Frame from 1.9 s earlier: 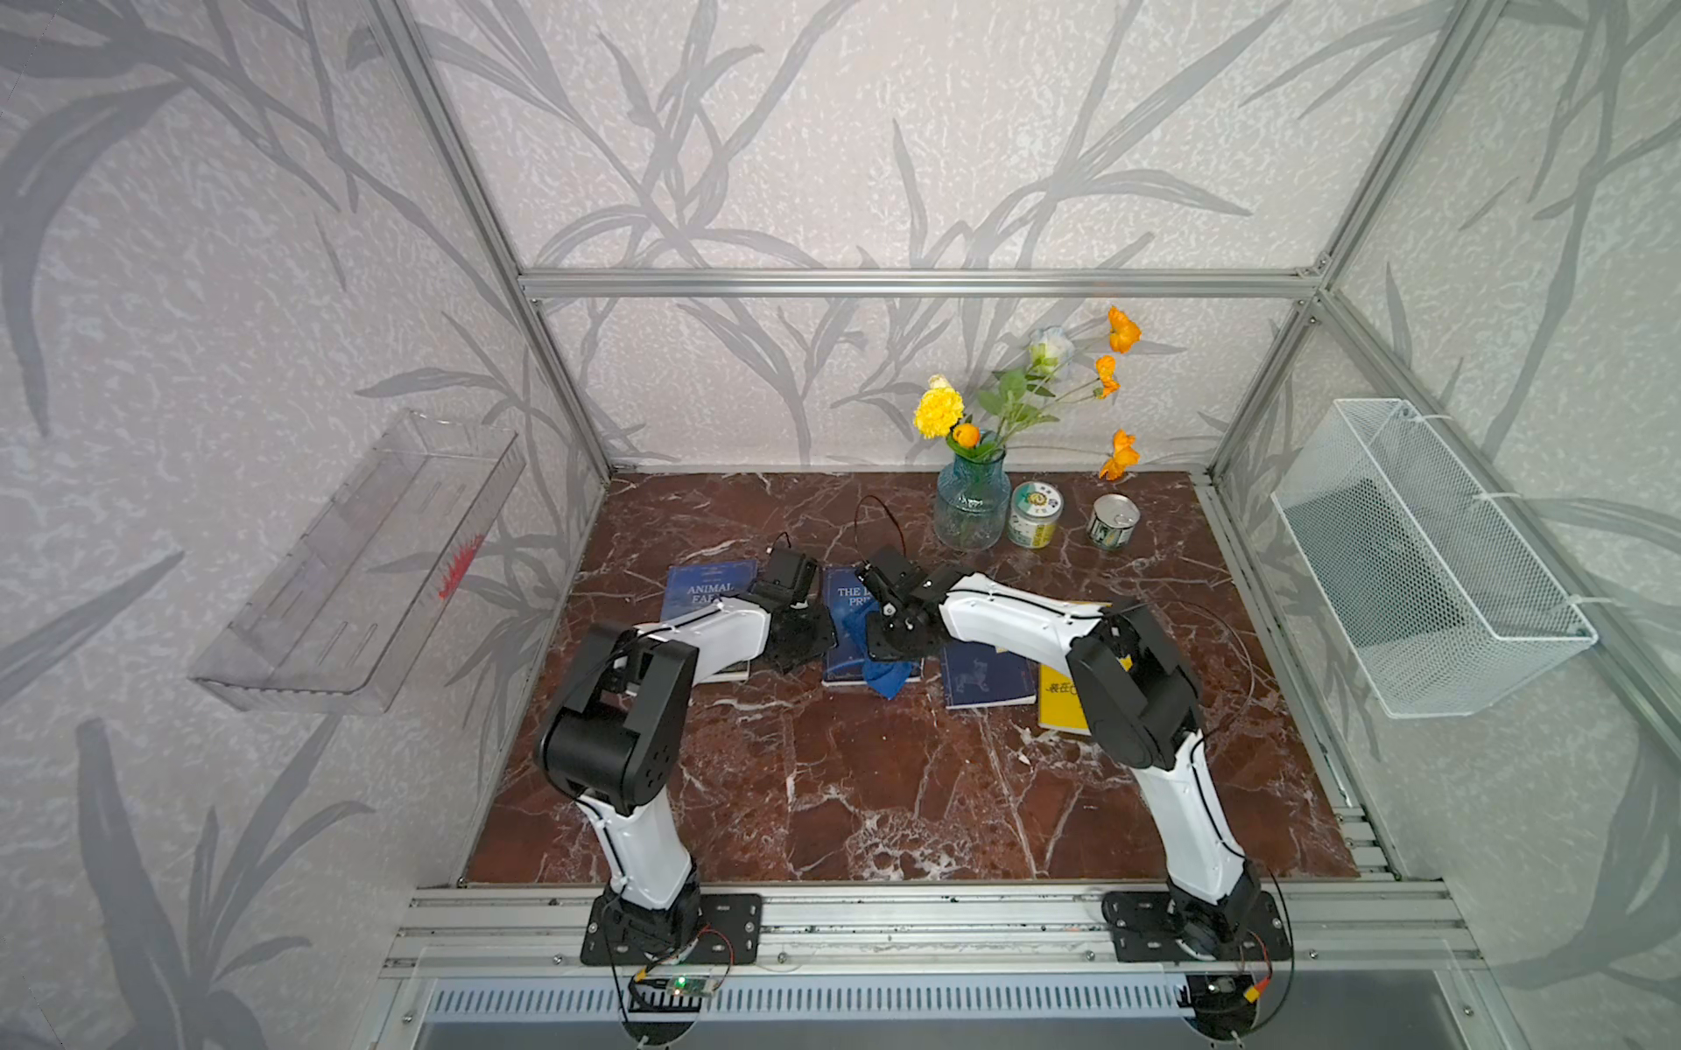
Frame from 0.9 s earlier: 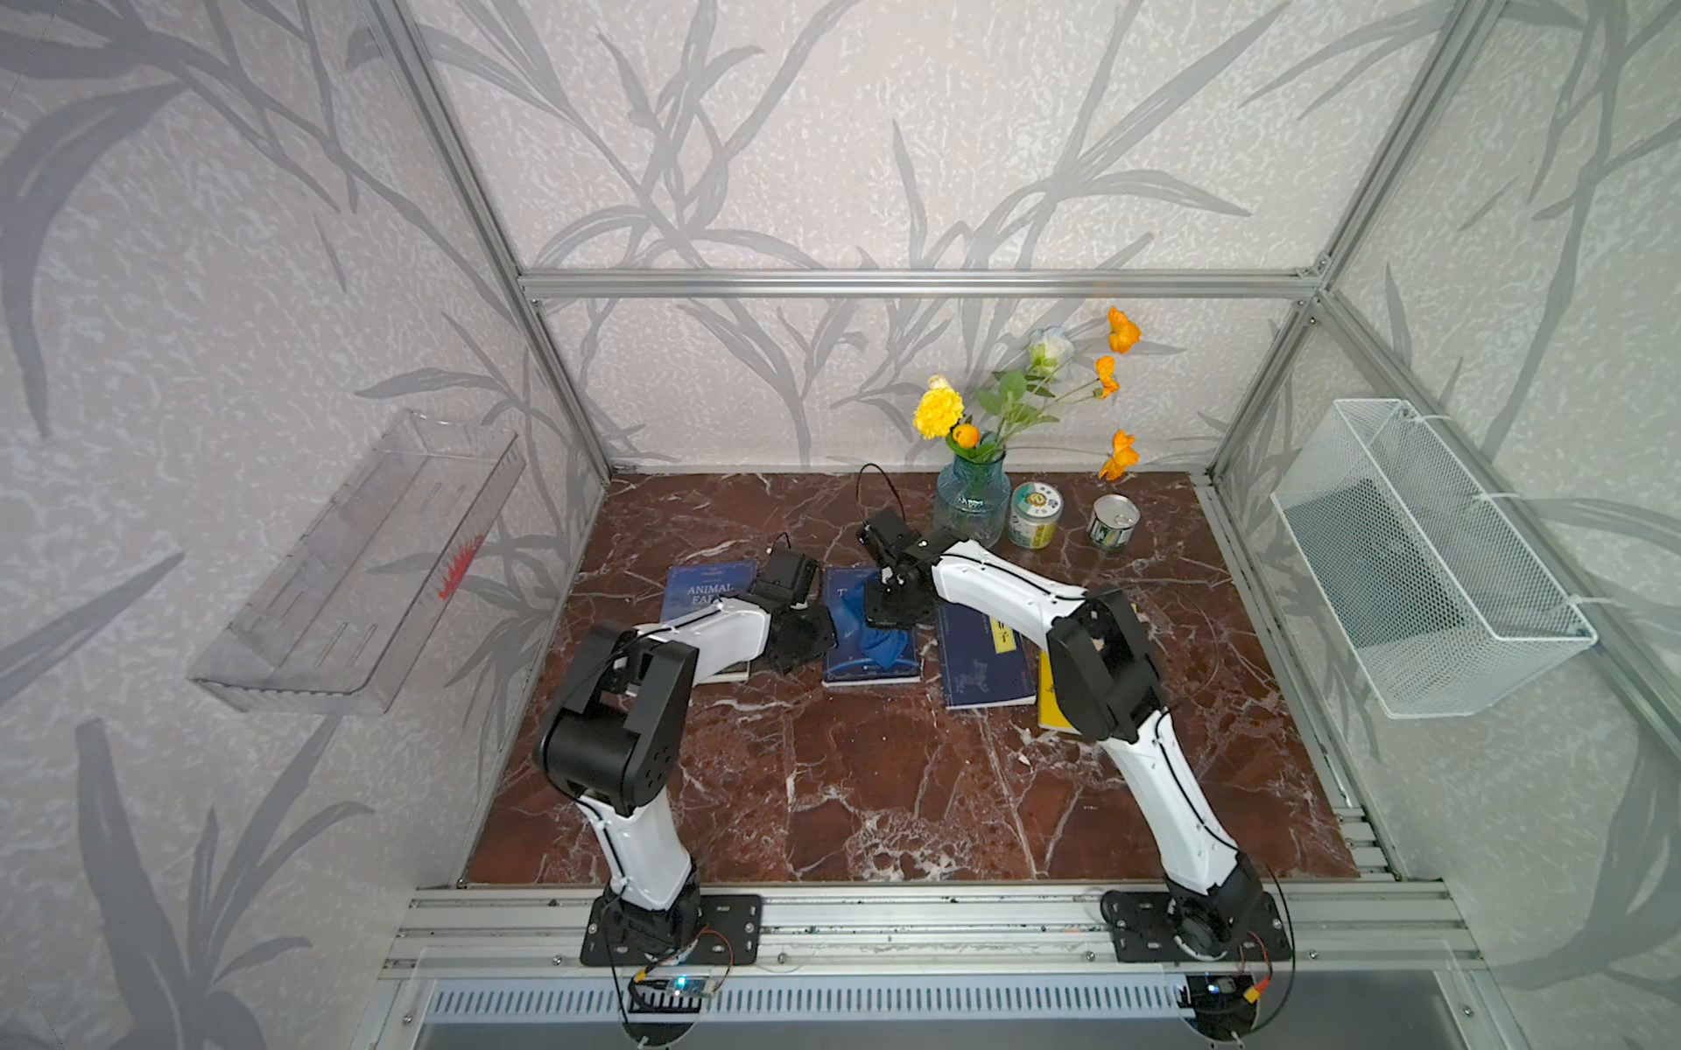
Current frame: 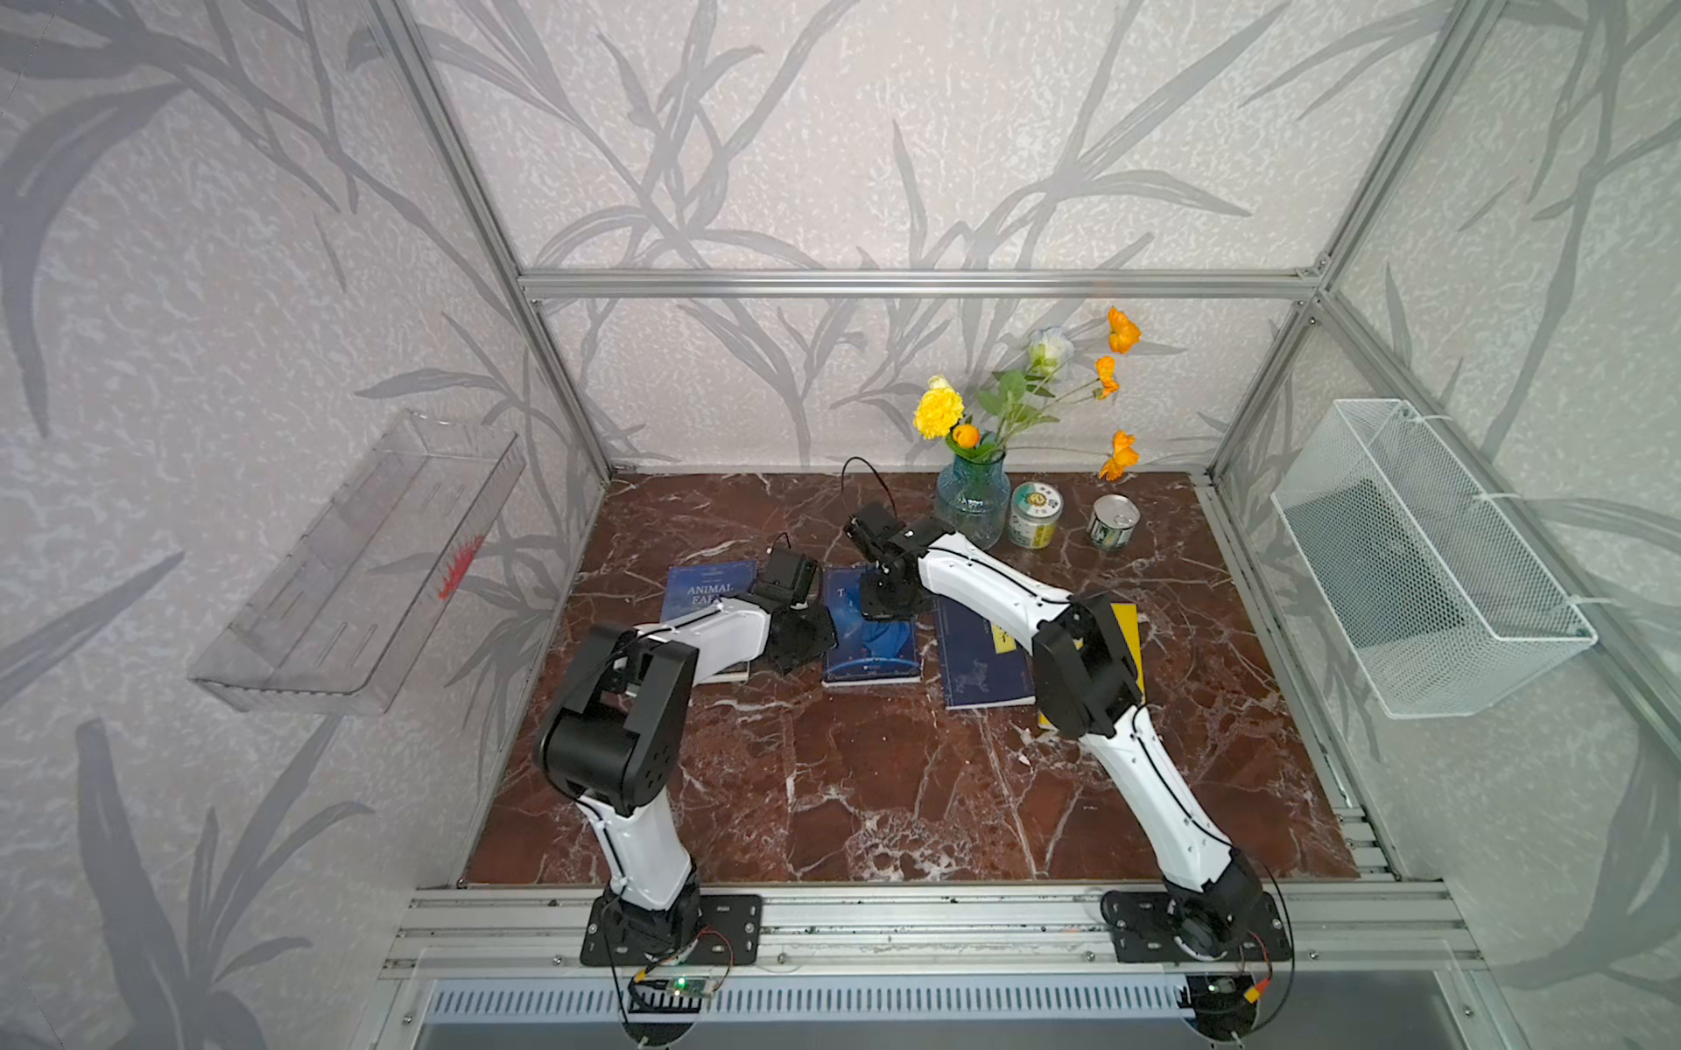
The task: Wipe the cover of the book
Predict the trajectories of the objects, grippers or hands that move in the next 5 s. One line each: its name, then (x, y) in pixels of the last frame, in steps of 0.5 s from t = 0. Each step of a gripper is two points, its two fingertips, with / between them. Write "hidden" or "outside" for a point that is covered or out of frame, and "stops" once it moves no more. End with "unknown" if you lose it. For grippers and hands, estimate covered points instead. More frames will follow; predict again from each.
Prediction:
blue cloth: (869, 619) (880, 651) (888, 651) (872, 651) (857, 651) (851, 651) (851, 651) (839, 640) (764, 617) (730, 625) (738, 631)
robot's left gripper: (824, 649)/(826, 649) (823, 649)/(824, 649) (770, 622)/(799, 607) (657, 609)/(684, 582) (669, 644)/(691, 618) (708, 627)/(730, 605) (687, 603)/(705, 573) (676, 657)/(692, 633) (636, 670)/(650, 648) (640, 682)/(656, 655) (647, 673)/(665, 644)
robot's right gripper: (884, 614)/(889, 613) (887, 648)/(892, 647) (880, 647)/(885, 646) (855, 645)/(859, 645) (857, 657)/(862, 657) (850, 651)/(854, 651) (844, 631)/(848, 631) (848, 649)/(852, 650) (744, 588)/(749, 589) (734, 631)/(738, 632) (747, 635)/(751, 635)

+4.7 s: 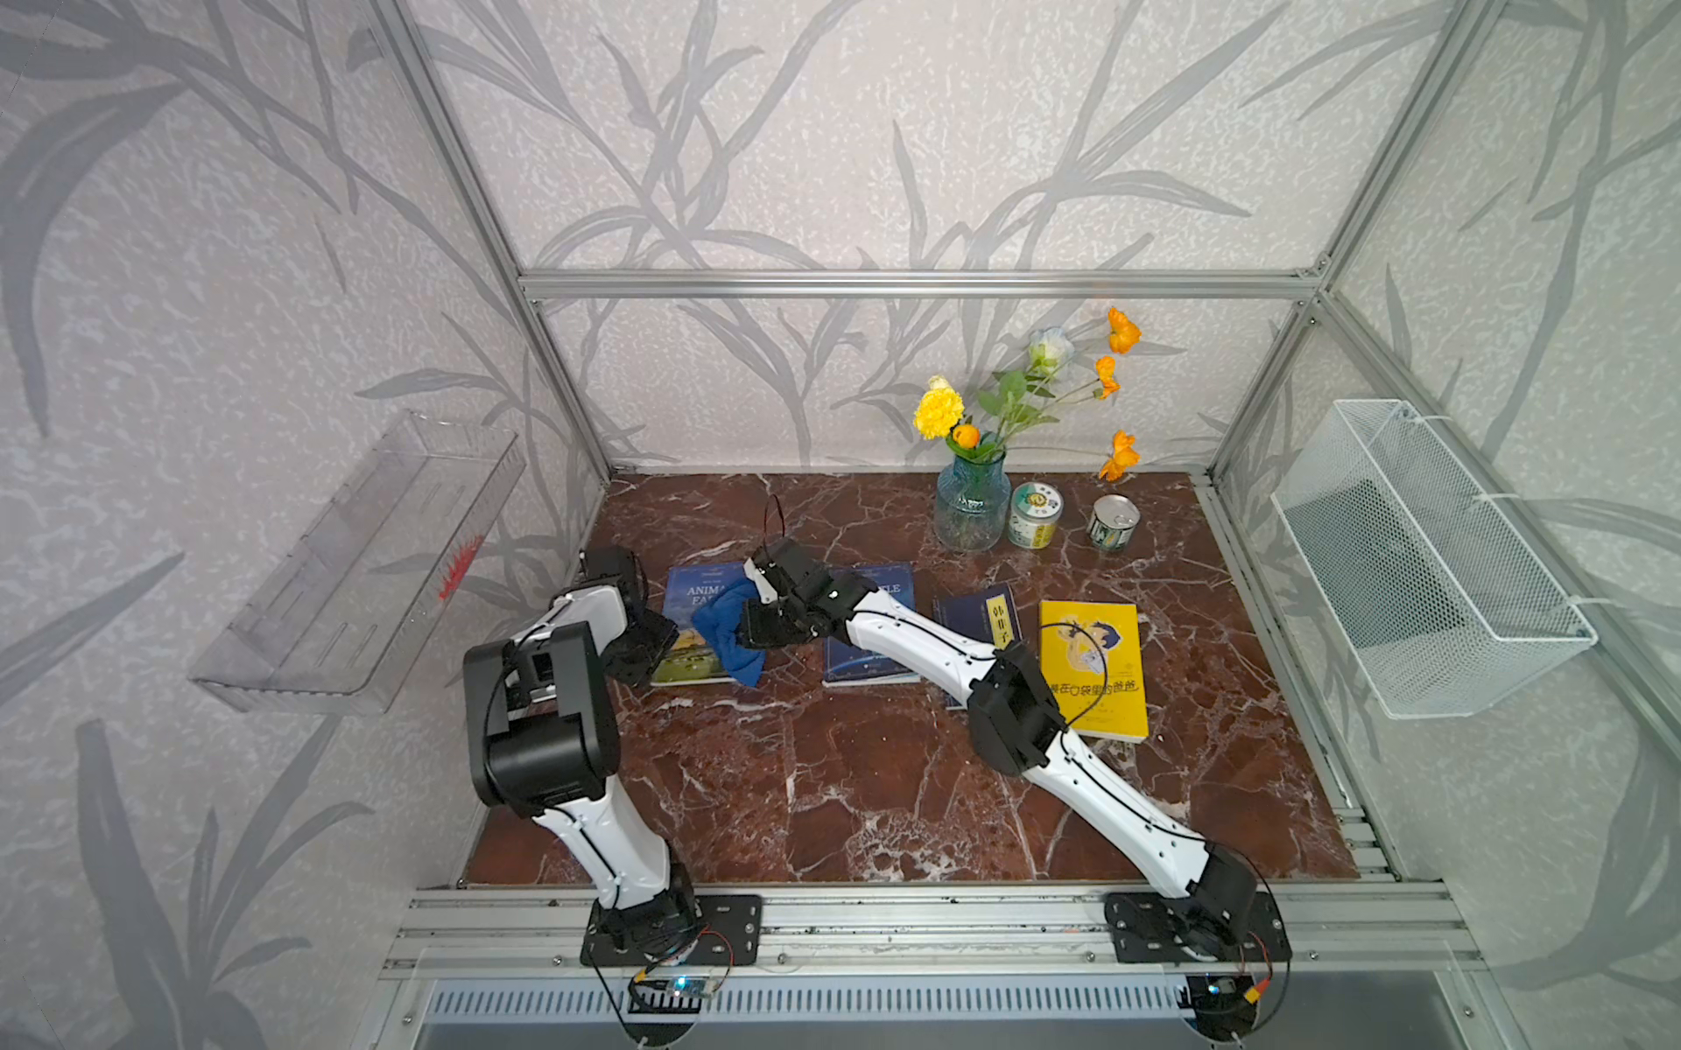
blue cloth: (730, 630) (743, 632) (757, 635) (777, 637) (798, 640) (820, 643) (795, 629) (783, 639) (783, 659) (780, 612) (780, 661)
Animal Farm book: (707, 622) (708, 622) (709, 622) (727, 625) (749, 628) (770, 632) stops
robot's left gripper: (651, 676)/(667, 650) (643, 671)/(663, 641) (658, 663)/(678, 633) (688, 649)/(709, 623) (719, 656)/(741, 635) (727, 669)/(741, 656) stops
robot's right gripper: (732, 637)/(737, 637) (760, 637)/(765, 637) (761, 642)/(765, 641) (777, 640)/(781, 639) (802, 660)/(806, 659) (821, 636)/(826, 634) (782, 640)/(786, 640) (785, 624)/(789, 624) (782, 657)/(787, 656) (783, 614)/(787, 614) (780, 658)/(785, 657)

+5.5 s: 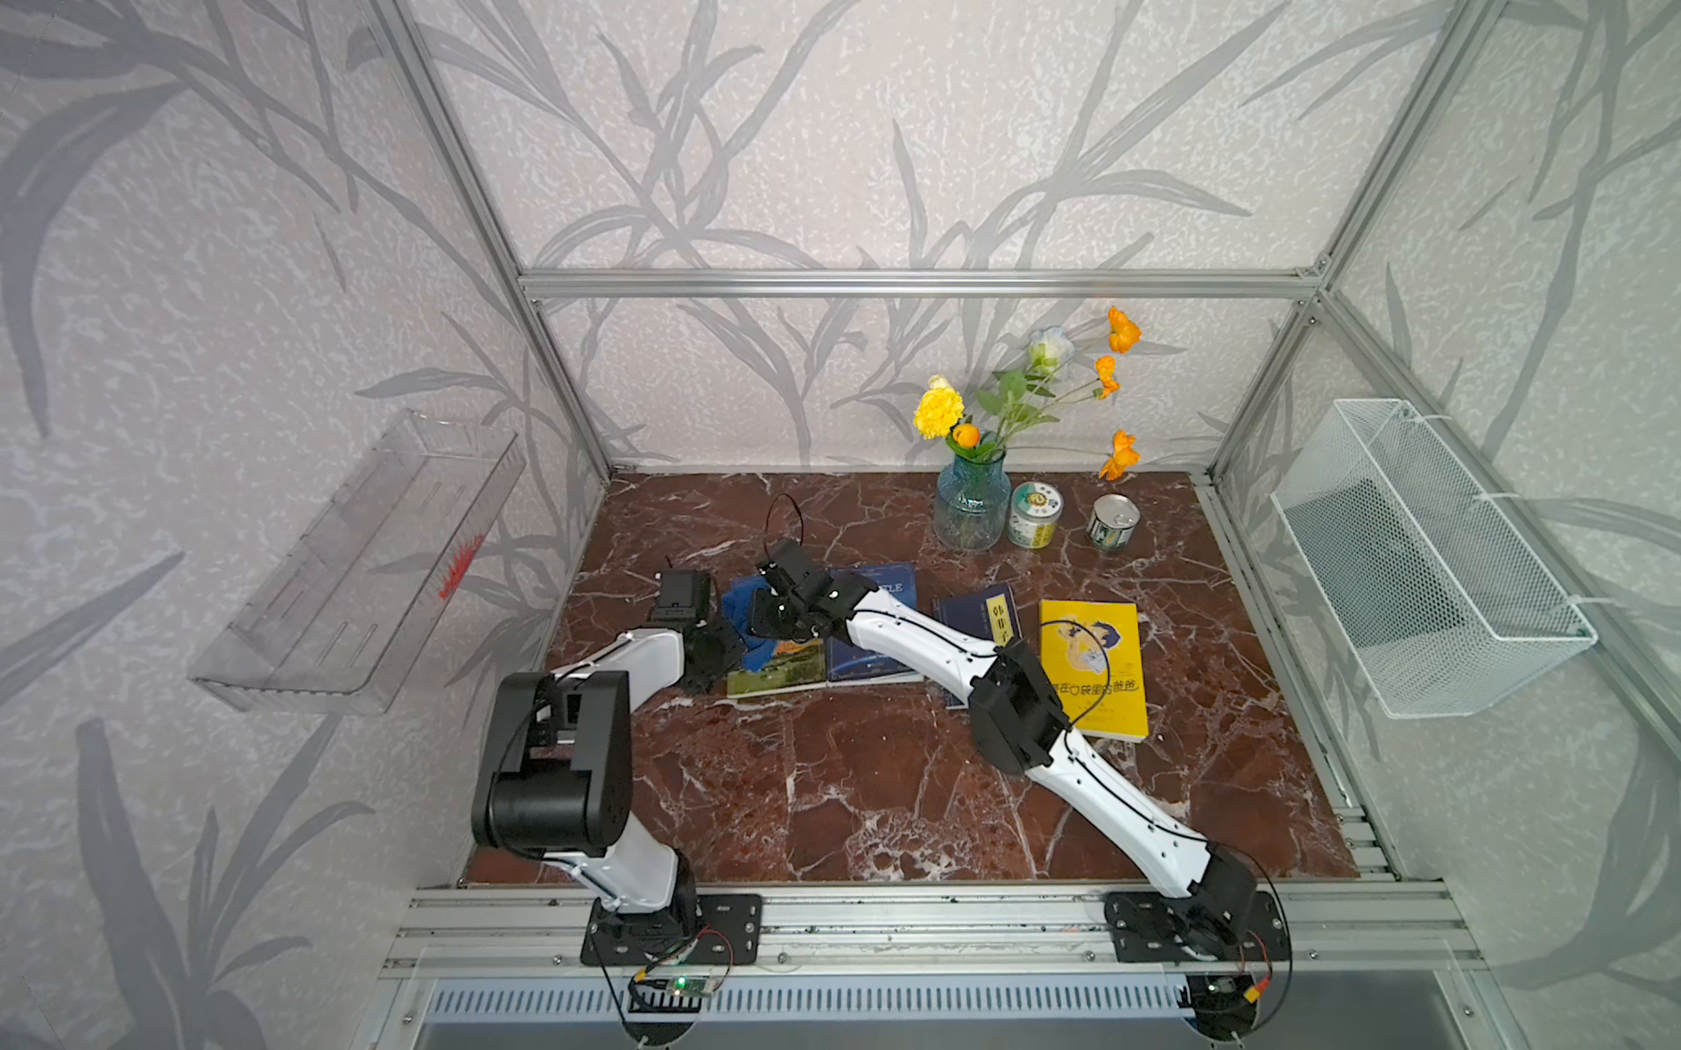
blue cloth: (756, 622) (793, 633) (792, 619) (788, 607) (785, 604) (802, 610) (799, 607) (792, 630) (774, 641) stops
robot's right gripper: (753, 622)/(757, 623) (792, 627)/(796, 627) (763, 603)/(768, 604) (796, 609)/(800, 609) (780, 597)/(785, 598) (811, 617)/(816, 617) (793, 591)/(797, 592) (800, 648)/(805, 648) (781, 643)/(785, 643) (781, 655)/(785, 655) (804, 656)/(808, 656)

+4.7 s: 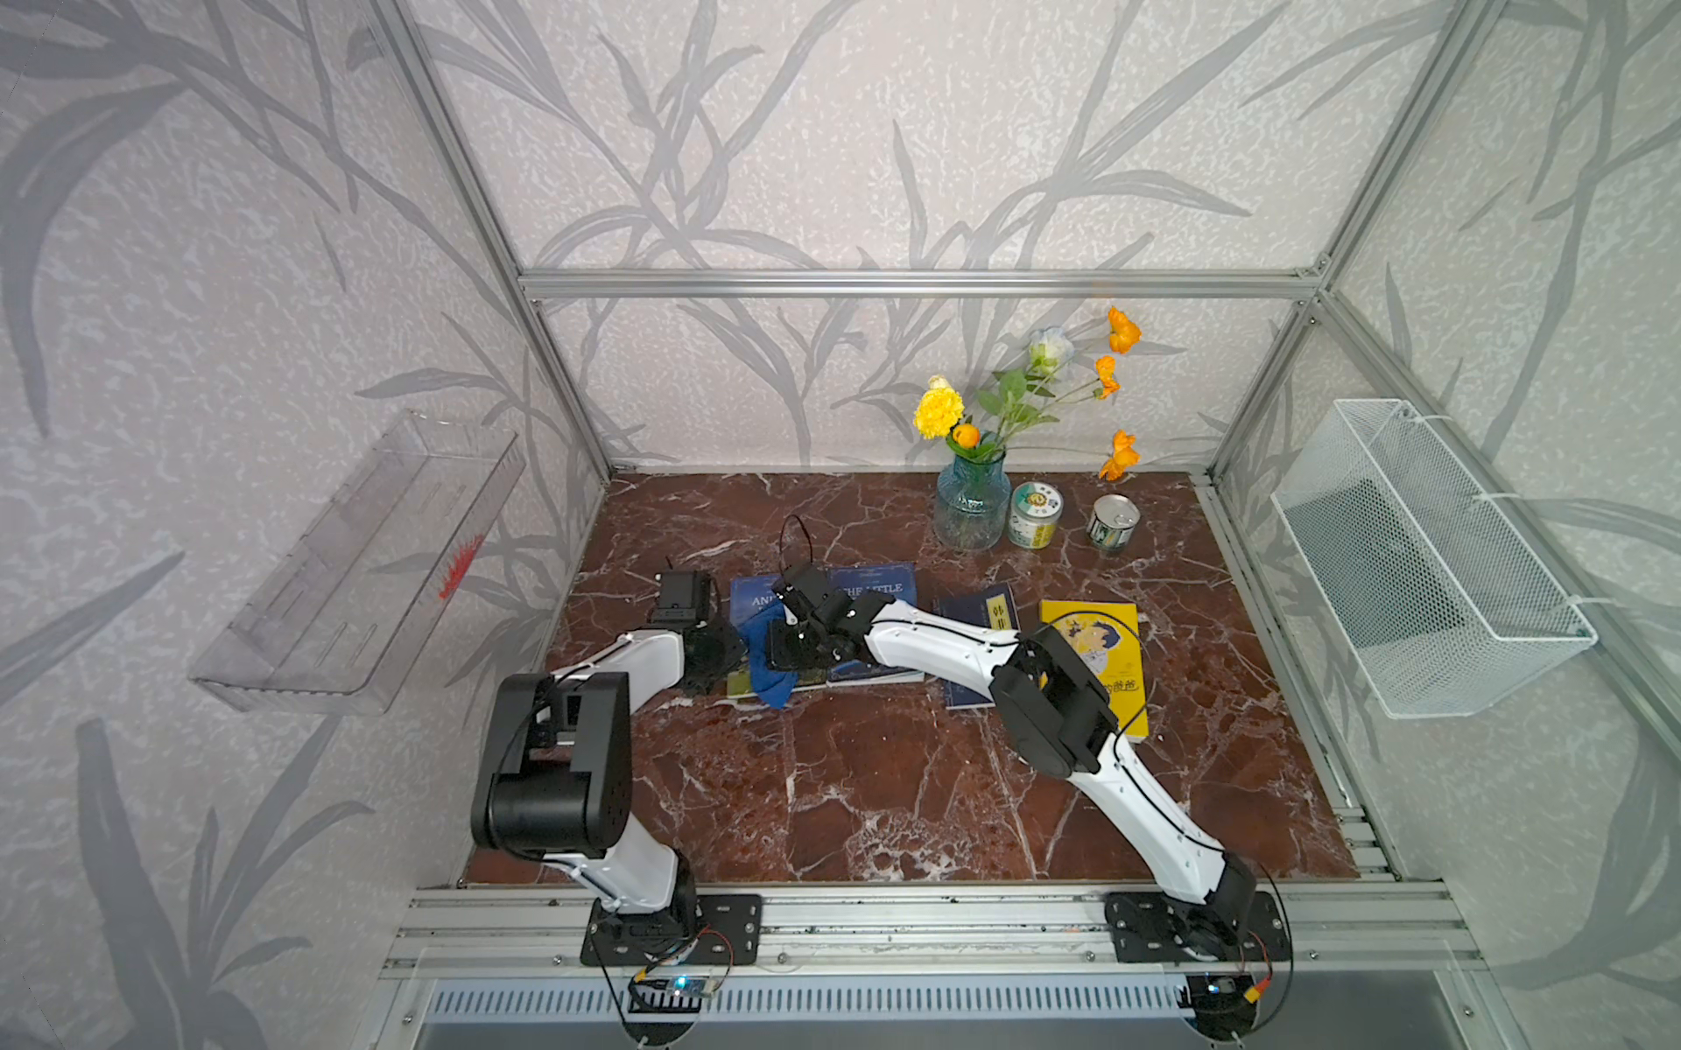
robot's right gripper: (767, 661)/(771, 661) (792, 654)/(797, 654) (787, 660)/(792, 661) (767, 651)/(771, 651) (808, 645)/(812, 646) (768, 620)/(772, 621) (778, 648)/(782, 648) (770, 650)/(775, 651) (759, 631)/(763, 632) (802, 655)/(807, 656) (785, 599)/(789, 600)

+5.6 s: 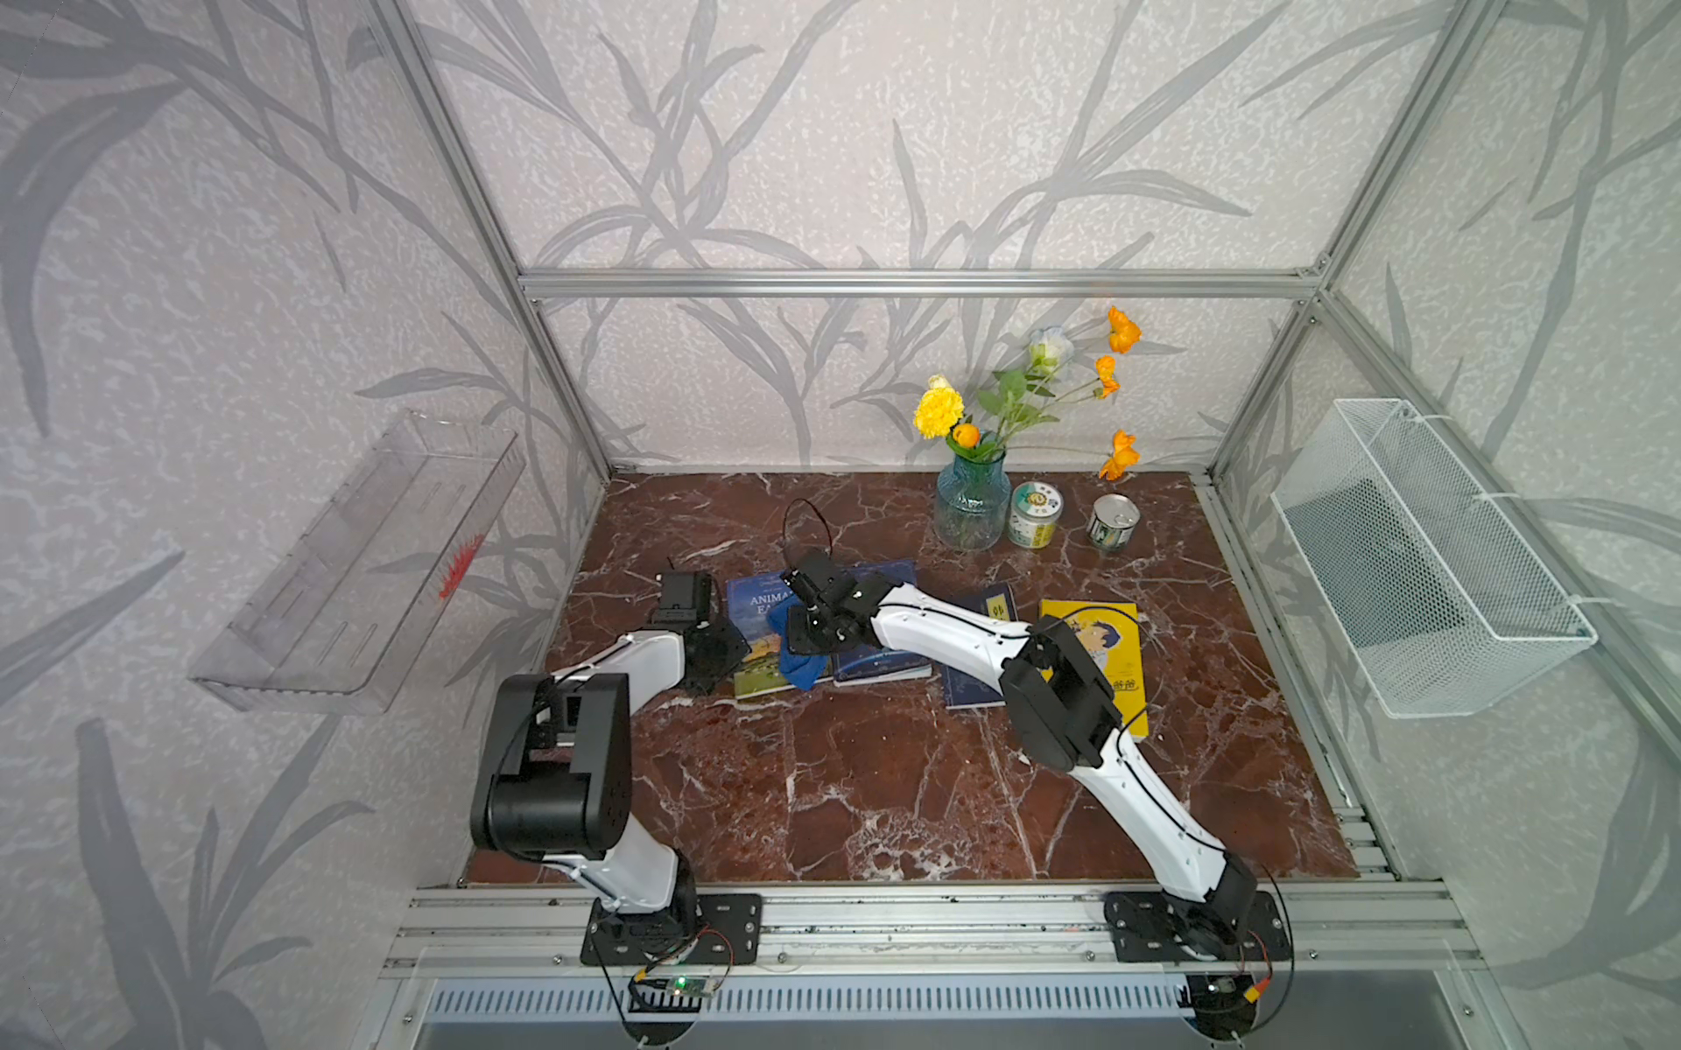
blue cloth: (796, 646) (790, 645) (776, 654) (780, 645) (786, 637) (777, 636) (777, 633) (798, 637) (856, 642) (979, 630) (1112, 677)
robot's left gripper: (733, 665)/(738, 661) (734, 664)/(736, 662) (734, 663)/(735, 662) (734, 663)/(735, 662) (734, 663)/(735, 662) (735, 663)/(735, 662) (734, 663)/(735, 662) (734, 663)/(735, 662) (734, 663)/(735, 662) (743, 675)/(754, 667) (816, 657)/(831, 653)
robot's right gripper: (799, 639)/(803, 639) (770, 653)/(775, 653) (787, 651)/(792, 652) (789, 650)/(793, 651) (762, 643)/(766, 644) (796, 632)/(801, 633) (782, 634)/(787, 635) (774, 634)/(779, 635) (854, 660)/(858, 660) (1009, 603)/(1014, 604) (1184, 648)/(1190, 651)

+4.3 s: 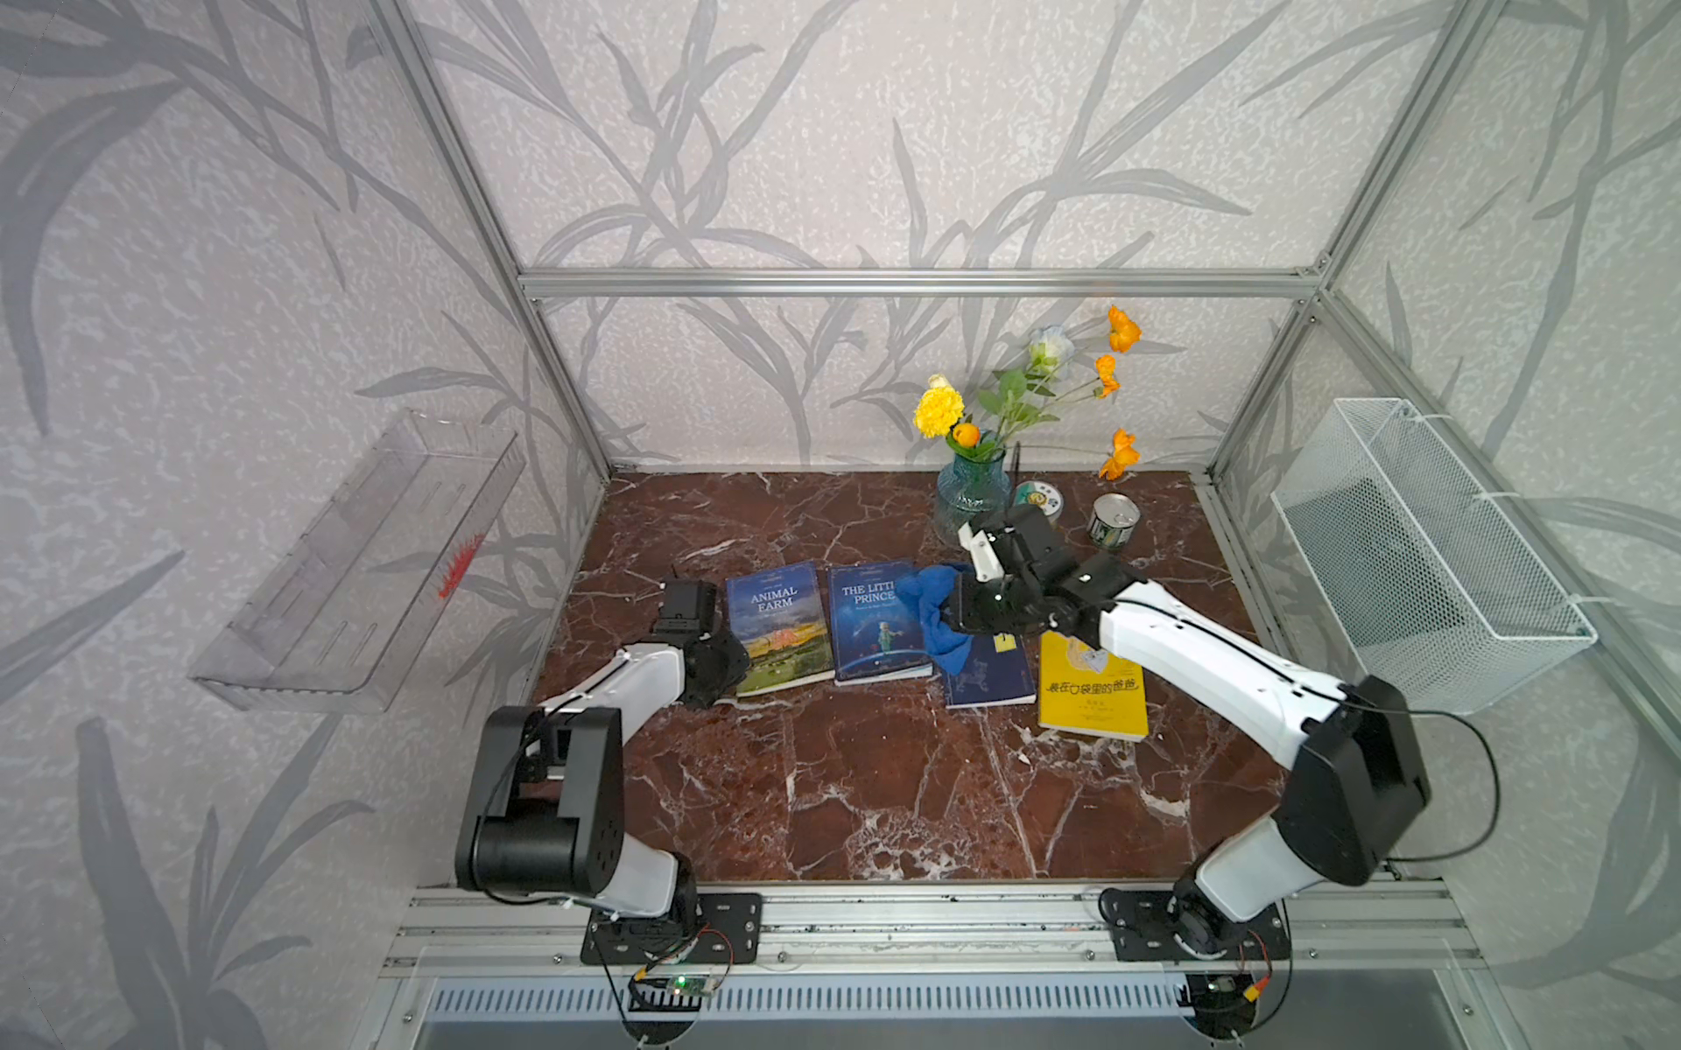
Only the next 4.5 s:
blue cloth: (935, 614) (1068, 661) (1200, 709) (1195, 705) (1195, 701) (1211, 690) stops
robot's left gripper: (730, 679)/(739, 672) (808, 662)/(822, 657) (807, 659)/(823, 655) (808, 665)/(824, 661) (805, 664)/(826, 661) (766, 651)/(832, 643) (699, 614)/(771, 614) (654, 634)/(721, 624) (653, 621)/(717, 607) (655, 623)/(719, 610)
robot's right gripper: (940, 612)/(945, 613) (1134, 622)/(1139, 624) (1206, 691)/(1212, 695) (1184, 660)/(1252, 699) (1174, 618)/(1240, 656) (1091, 630)/(1157, 630) (1090, 627)/(1154, 625) (1079, 609)/(1142, 603) stops

